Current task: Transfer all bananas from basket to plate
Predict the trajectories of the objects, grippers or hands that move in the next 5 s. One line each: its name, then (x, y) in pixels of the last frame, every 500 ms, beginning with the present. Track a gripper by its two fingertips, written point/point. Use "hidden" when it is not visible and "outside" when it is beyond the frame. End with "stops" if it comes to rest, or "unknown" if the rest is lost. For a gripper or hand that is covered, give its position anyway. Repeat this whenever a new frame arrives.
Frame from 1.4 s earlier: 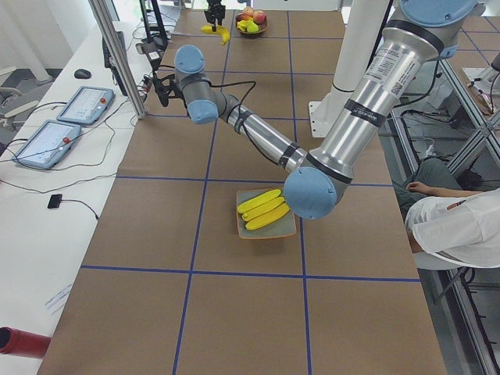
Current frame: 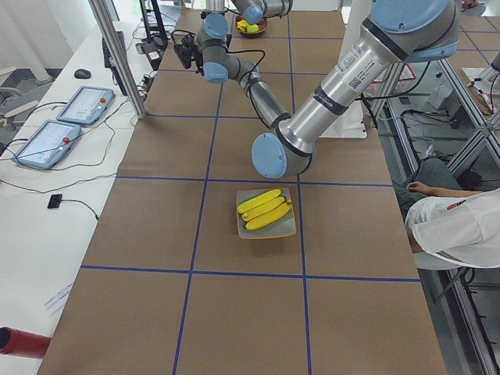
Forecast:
robot's left gripper: (197, 73)/(185, 53) (196, 71)/(185, 52) (196, 71)/(185, 52) (193, 71)/(182, 51) (194, 69)/(182, 49) (194, 64)/(182, 45) (194, 62)/(182, 43) (193, 60)/(182, 44) (191, 56)/(184, 47) (190, 57)/(185, 48) (193, 70)/(188, 62)
robot's right gripper: (211, 59)/(220, 59) (209, 58)/(218, 58) (206, 55)/(216, 56) (199, 47)/(209, 48) (194, 45)/(204, 47) (193, 46)/(203, 49) (196, 45)/(206, 48) (196, 44)/(206, 48) (196, 44)/(206, 48) (194, 41)/(210, 46) (199, 32)/(218, 40)

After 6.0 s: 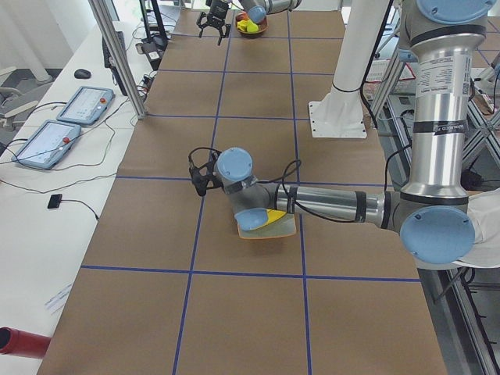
yellow banana: hidden (243, 198) (243, 198) (243, 198) (245, 198) (249, 199) (253, 200) (256, 200) (258, 197) stops
robot's left gripper: (221, 183)/(217, 173) (232, 202)/(229, 192) (237, 204)/(234, 194) (237, 202)/(234, 193) (237, 198)/(234, 189) (238, 199)/(235, 190) (244, 203)/(242, 194) (249, 209)/(245, 191) (250, 211)/(245, 187) (228, 198)/(225, 173) (187, 226)/(191, 199)
robot's right gripper: (200, 38)/(217, 45) (201, 41)/(218, 48) (201, 42)/(218, 49) (202, 42)/(219, 49) (207, 42)/(222, 48) (208, 39)/(221, 43) (208, 39)/(221, 43) (208, 38)/(221, 43) (208, 38)/(221, 43) (210, 34)/(220, 36) (217, 24)/(222, 20)

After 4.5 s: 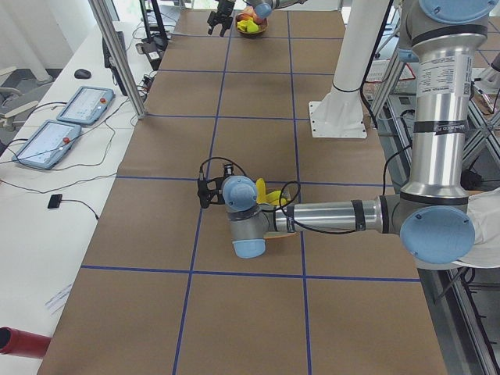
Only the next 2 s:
robot's left gripper: (227, 198)/(225, 173) (187, 226)/(191, 199) (173, 265)/(186, 239) (181, 274)/(194, 247) (187, 272)/(198, 244)
robot's right gripper: (210, 34)/(220, 36) (217, 24)/(222, 20) (226, 11)/(226, 4) (232, 7)/outside (234, 8)/(233, 1)

